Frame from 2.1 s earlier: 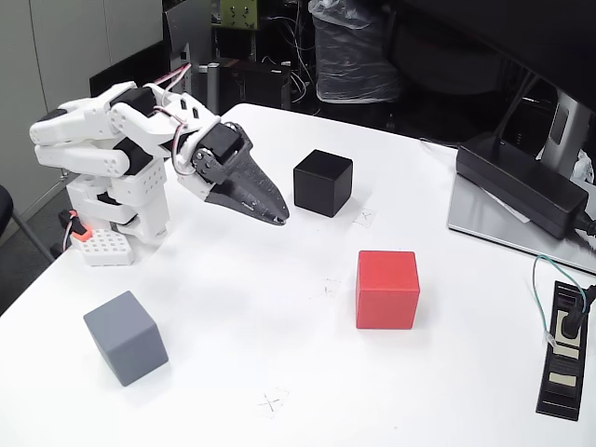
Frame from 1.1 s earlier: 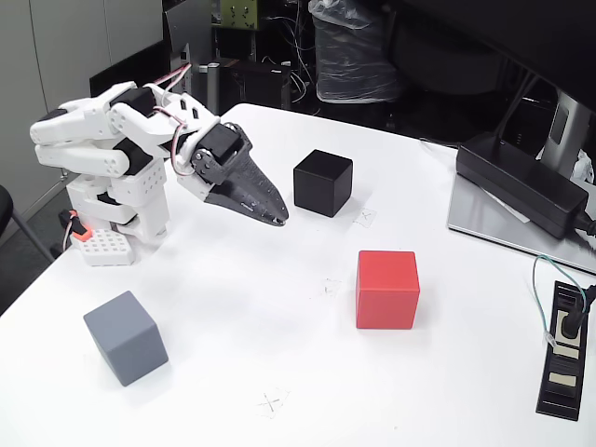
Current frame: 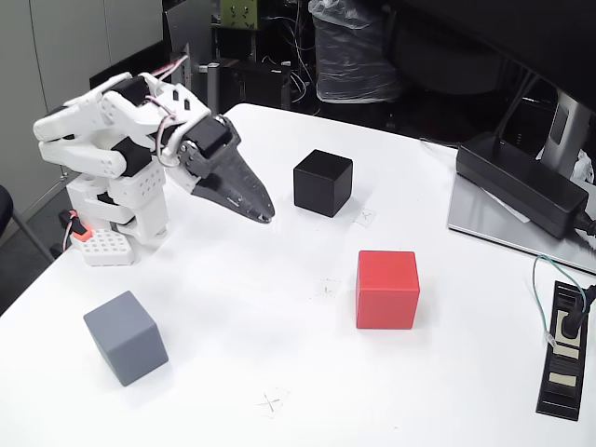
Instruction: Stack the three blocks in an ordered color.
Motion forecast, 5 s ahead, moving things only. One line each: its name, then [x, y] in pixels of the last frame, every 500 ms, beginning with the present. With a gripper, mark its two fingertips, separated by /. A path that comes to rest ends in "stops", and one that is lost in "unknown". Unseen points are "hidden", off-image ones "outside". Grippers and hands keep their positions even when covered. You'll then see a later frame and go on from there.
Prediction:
gray block: [126, 338] [126, 338] [126, 338] [126, 338] [125, 337] [122, 336] [118, 336] [122, 337] [170, 291] [292, 196] [364, 218]
gripper: [273, 225]/[275, 223] [224, 130]/[225, 126] [185, 179]/[188, 178] [95, 268]/[122, 281] [93, 295]/[148, 331] [101, 322]/[146, 355] [101, 322]/[144, 354] [101, 333]/[138, 356] [137, 291]/[191, 296] [271, 186]/[332, 165] [346, 221]/[406, 216]

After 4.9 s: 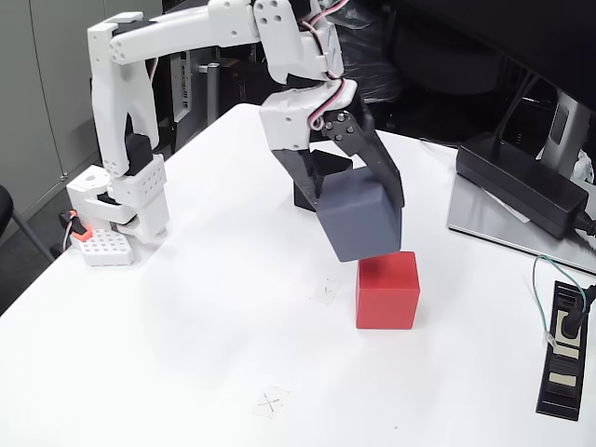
gray block: [359, 213] [380, 237] [382, 243] [385, 248] stops
gripper: [330, 216]/[389, 210] [352, 238]/[411, 237] [354, 244]/[417, 244] [351, 239]/[436, 240] [354, 145]/[437, 102] [309, 117]/[348, 76] [271, 127]/[295, 94] [287, 151]/[312, 120] [295, 163]/[320, 133] [305, 177]/[336, 146] [304, 184]/[336, 153]

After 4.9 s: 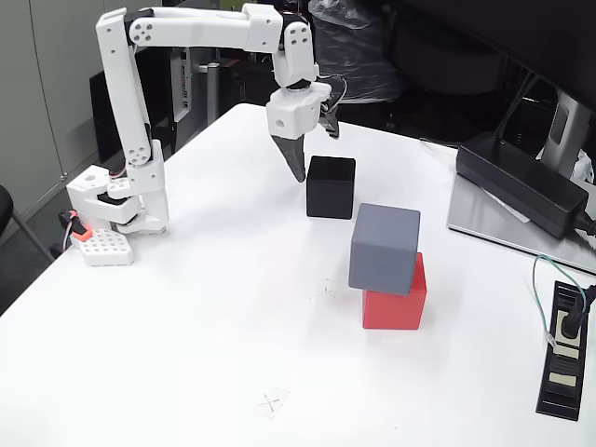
black block: [331, 187] [331, 188] [331, 188] [337, 186] [349, 166] [374, 148] [387, 118] [393, 115] [397, 118] [392, 105] [395, 114]
gripper: [305, 178]/[335, 147] [305, 194]/[332, 162] [318, 203]/[338, 171] [320, 206]/[334, 182] [336, 182]/[349, 161] [359, 156]/[376, 133] [369, 134]/[391, 106] [356, 141]/[385, 110] [367, 140]/[398, 108] [361, 129]/[396, 95] [372, 138]/[399, 103]

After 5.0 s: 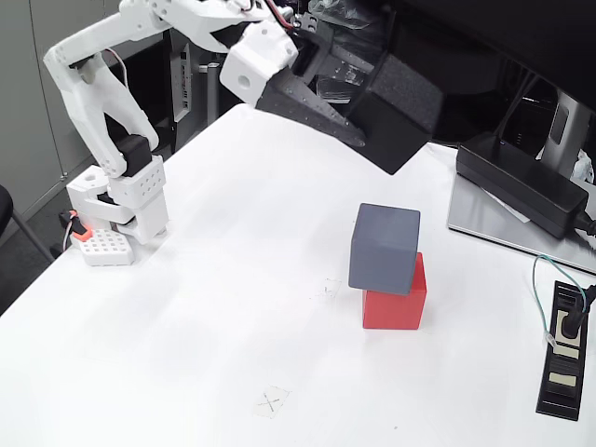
black block: [395, 114] [399, 160] [387, 193] [387, 189] [388, 188] [380, 191] [376, 197] [377, 202] stops
gripper: [372, 138]/[399, 103] [389, 187]/[410, 151] [369, 226]/[393, 193] [373, 218]/[395, 185] [375, 215]/[393, 183] [372, 217]/[394, 180] [363, 224]/[393, 181] [352, 237]/[389, 193] [352, 237]/[389, 192] [339, 204]/[391, 150] [305, 147]/[364, 102]

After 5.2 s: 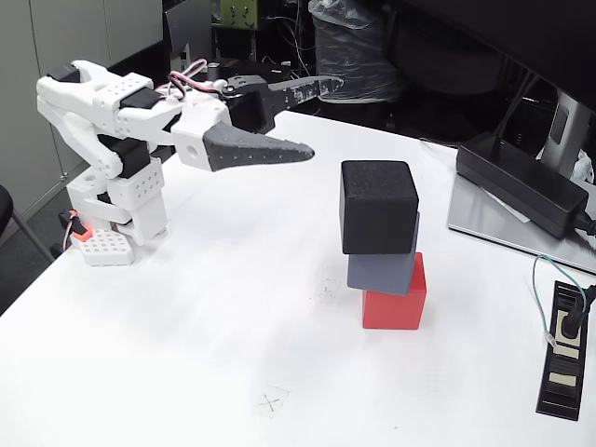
gripper: [304, 150]/[362, 92] [292, 178]/[357, 109] [284, 173]/[334, 115] [280, 193]/[280, 193] [269, 211]/[269, 211] [272, 220]/[272, 220] [282, 221]/[282, 221] stops

